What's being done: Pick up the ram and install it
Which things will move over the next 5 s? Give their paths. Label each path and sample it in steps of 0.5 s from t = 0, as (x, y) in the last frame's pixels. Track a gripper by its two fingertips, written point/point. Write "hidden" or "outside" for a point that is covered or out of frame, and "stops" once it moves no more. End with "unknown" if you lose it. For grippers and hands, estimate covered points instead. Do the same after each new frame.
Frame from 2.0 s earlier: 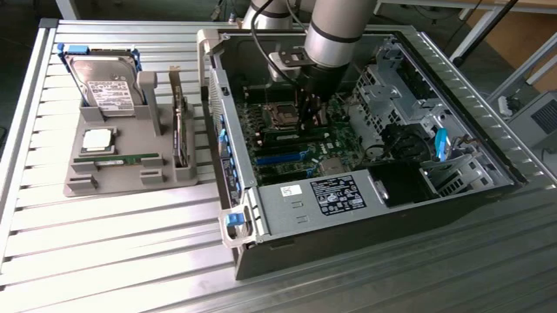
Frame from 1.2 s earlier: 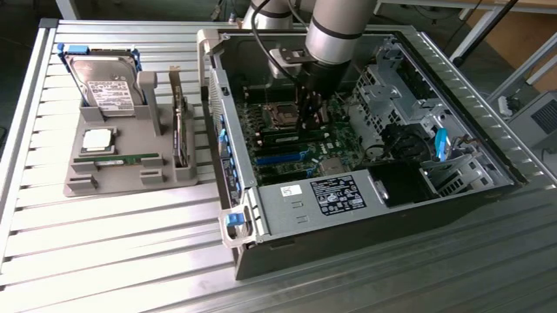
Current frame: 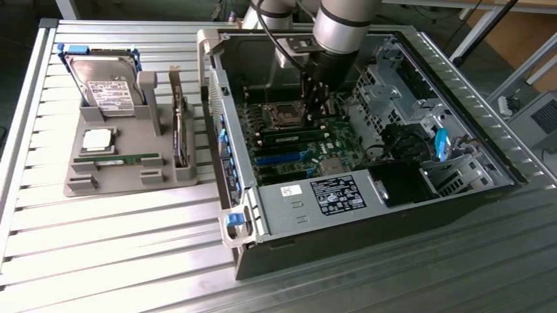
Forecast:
gripper: (307, 123)/(307, 123) (310, 123)/(310, 123) (314, 123)/(314, 123) (324, 122)/(324, 122) (333, 120)/(333, 120) (341, 113)/(341, 113) (344, 111)/(344, 111) (344, 111)/(344, 111) (341, 111)/(341, 111) (335, 112)/(335, 112) (328, 114)/(328, 114)

